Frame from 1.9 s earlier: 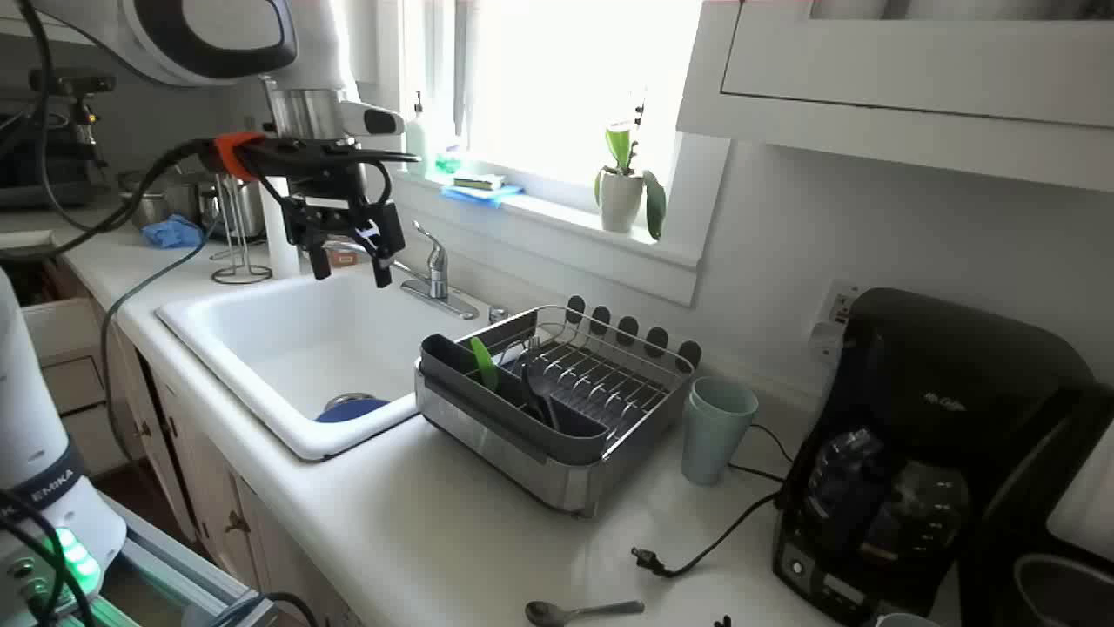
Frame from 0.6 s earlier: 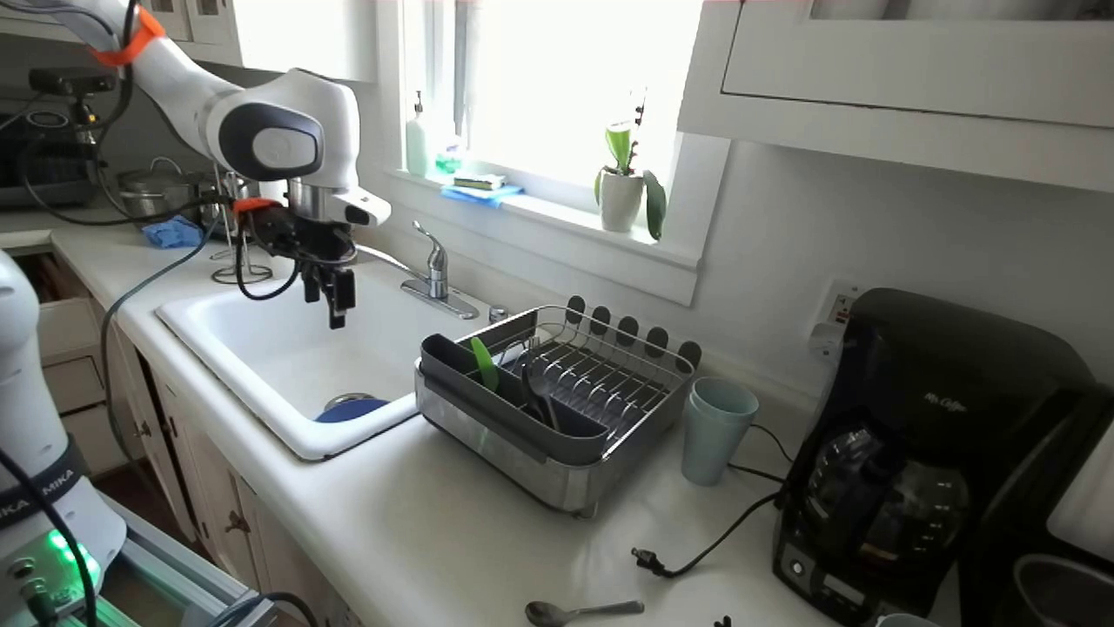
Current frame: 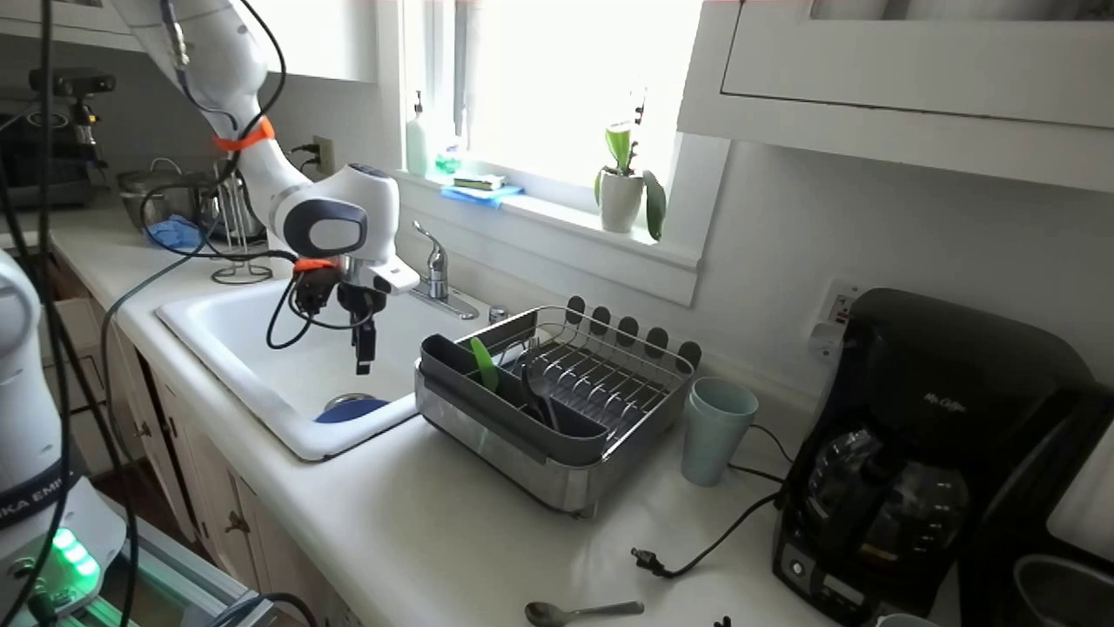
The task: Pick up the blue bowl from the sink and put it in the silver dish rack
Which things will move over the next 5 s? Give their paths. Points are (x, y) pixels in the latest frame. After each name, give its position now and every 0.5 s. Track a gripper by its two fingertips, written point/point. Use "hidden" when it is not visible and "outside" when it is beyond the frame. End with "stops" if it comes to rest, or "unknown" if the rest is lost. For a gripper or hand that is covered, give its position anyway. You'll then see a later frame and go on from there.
blue bowl: (355, 421) (355, 421) (355, 421) (356, 420) (372, 411) (402, 394) (416, 362) (421, 316) (424, 298) (449, 251) (472, 242)
gripper: (363, 371)/(358, 345) (371, 381)/(367, 356) (362, 404)/(361, 380) (377, 410)/(377, 390) (392, 406)/(392, 398) (406, 384)/(406, 382) (416, 344)/(415, 343) (412, 289)/(412, 288) (414, 272)/(414, 271) (435, 219)/(434, 217) (457, 207)/(456, 205)

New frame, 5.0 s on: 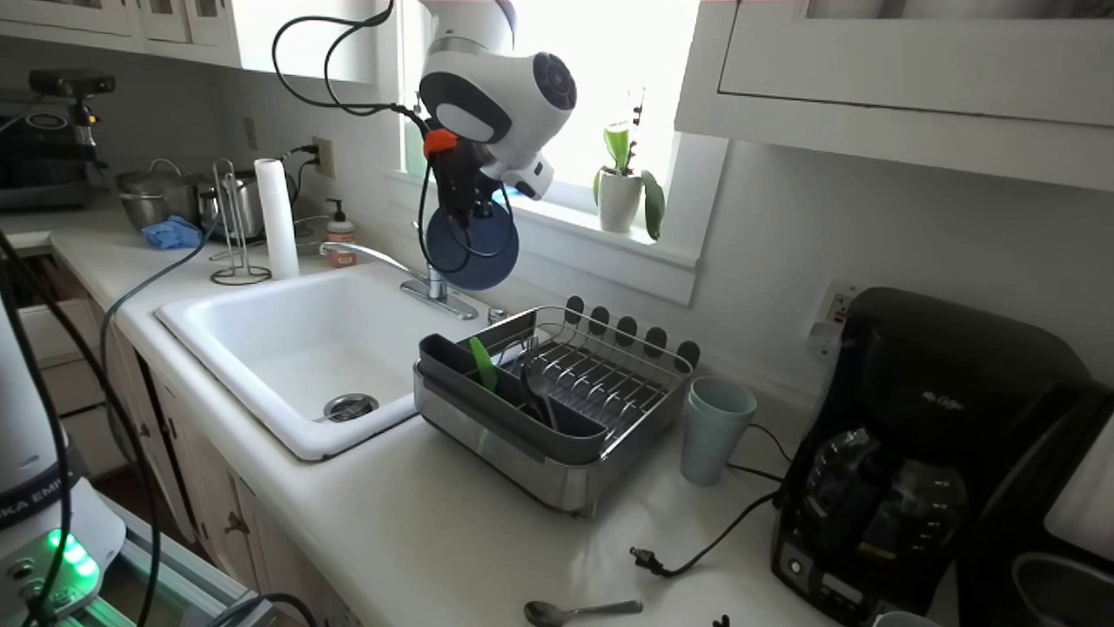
blue bowl: (472, 242) (481, 236) (497, 257) (516, 279) (528, 280) (540, 293) (552, 309) (560, 321) (570, 336) stops
gripper: (457, 207)/(456, 205) (463, 201)/(462, 199) (483, 213)/(483, 211) (501, 238)/(500, 236) (509, 239)/(508, 237) (531, 251)/(530, 249) (536, 269)/(536, 267) (546, 286)/(540, 270) (570, 295)/(552, 256) (574, 283)/(555, 238) (556, 283)/(540, 240)

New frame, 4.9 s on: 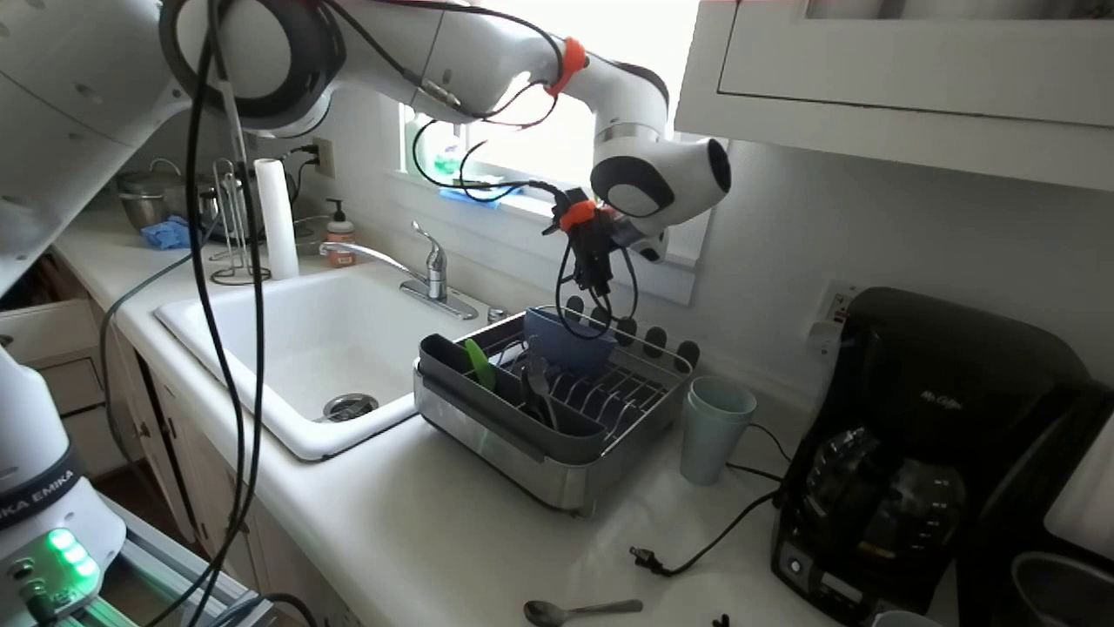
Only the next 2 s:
gripper: (562, 283)/(546, 239) (518, 271)/(500, 235) (523, 256)/(500, 228) (532, 245)/(509, 226) (530, 232)/(510, 219)

